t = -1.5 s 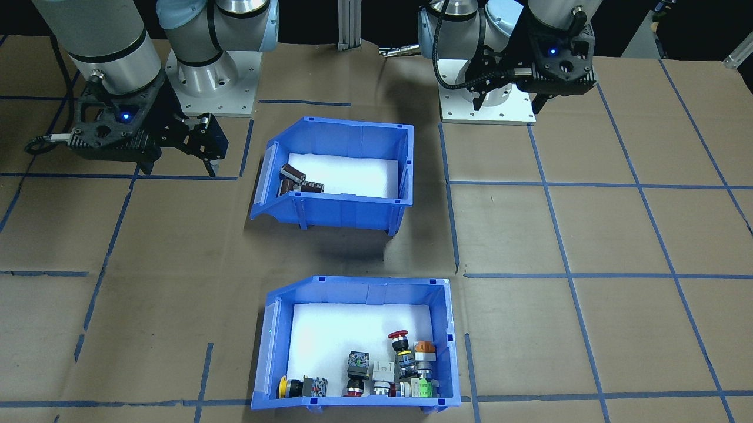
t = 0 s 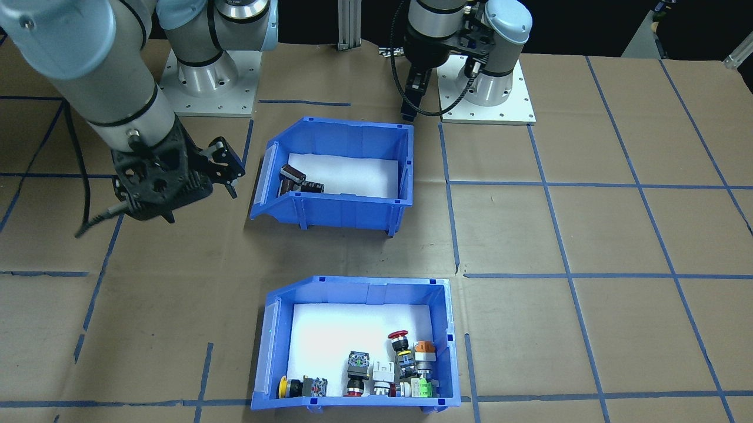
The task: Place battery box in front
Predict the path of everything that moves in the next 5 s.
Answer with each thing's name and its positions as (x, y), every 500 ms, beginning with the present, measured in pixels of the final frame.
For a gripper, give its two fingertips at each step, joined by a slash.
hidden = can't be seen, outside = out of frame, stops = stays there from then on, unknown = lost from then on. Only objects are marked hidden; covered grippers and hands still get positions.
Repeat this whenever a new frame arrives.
blue bin with dark cylindrical batteries: (337, 175) (337, 175) (337, 175) (337, 175) (337, 173) (338, 167) (337, 165) (337, 164) (352, 181) (370, 203) (385, 227)
blue bin with colorful push buttons: (356, 343) (356, 343) (356, 343) (356, 343) (356, 343) (356, 343) (349, 350) (342, 356) (273, 349) (190, 339) (112, 327)
left gripper: (171, 222)/(234, 197) (251, 272)/(287, 246) (328, 318)/(338, 291) (364, 314)/(369, 288) (385, 314)/(387, 290) (384, 321)/(386, 301) (376, 320)/(377, 304) (367, 319)/(369, 306) (288, 309)/(290, 298) (194, 298)/(198, 287) (105, 284)/(111, 274)
right gripper: (407, 120)/(438, 103) (388, 119)/(409, 103) (371, 118)/(382, 103) (369, 127)/(376, 111) (365, 130)/(369, 117) (359, 127)/(361, 120) (358, 125)/(361, 118) (358, 124)/(360, 117) (371, 142)/(374, 134) (387, 164)/(391, 156) (400, 188)/(405, 180)

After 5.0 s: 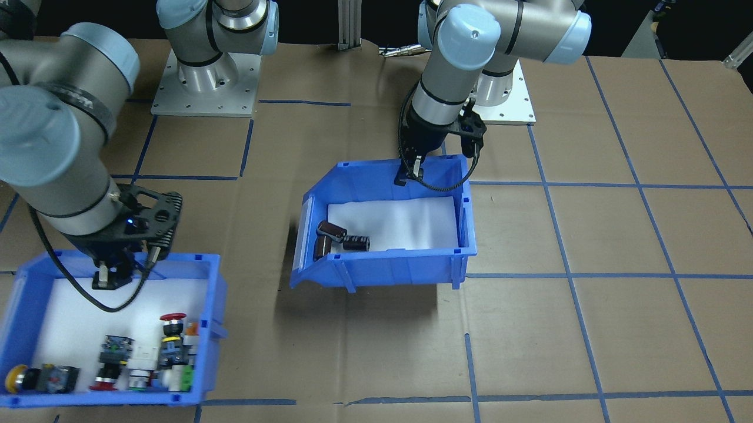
blue bin with dark cylindrical batteries: (387, 223) (359, 275) (336, 308) (326, 320) (324, 323) stops
blue bin with colorful push buttons: (113, 330) (103, 283) (101, 260) (109, 250) (121, 237) (133, 224) (158, 212) (197, 200) (237, 188) (272, 184) (300, 190)
left gripper: (106, 288)/(112, 277) (96, 239)/(101, 230) (95, 216)/(98, 207) (104, 205)/(107, 197) (118, 192)/(121, 185) (132, 179)/(134, 172) (161, 168)/(163, 161) (206, 157)/(207, 150) (251, 147)/(252, 140) (289, 144)/(289, 137) (317, 152)/(317, 144)
right gripper: (402, 184)/(407, 176) (375, 231)/(381, 223) (354, 262)/(360, 253) (347, 270)/(356, 259) (350, 266)/(365, 251) (353, 263)/(373, 243) (370, 237)/(400, 219) (404, 187)/(445, 177) (438, 138)/(490, 136) (457, 108)/(515, 110) (458, 102)/(515, 105)

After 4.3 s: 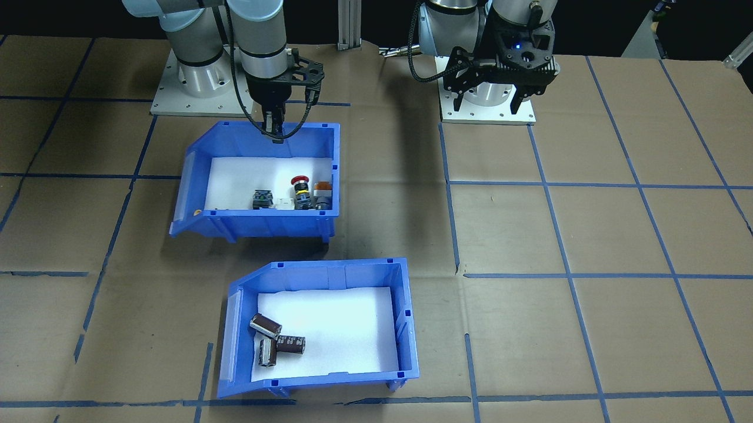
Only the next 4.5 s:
blue bin with colorful push buttons: (259, 181) (287, 187) (306, 192) stops
left gripper: (277, 141)/(277, 134) (304, 149)/(304, 141) (322, 155)/(322, 143) (311, 155)/(315, 135) (274, 149)/(291, 123) (230, 146)/(265, 124) (182, 144)/(237, 136) (156, 150)/(219, 152) (151, 155)/(214, 162) (151, 158)/(214, 165)
right gripper: (456, 110)/(515, 113) (457, 105)/(515, 107) (462, 102)/(520, 104) (473, 106)/(531, 109) (477, 115)/(536, 118) (480, 120)/(540, 123) stops

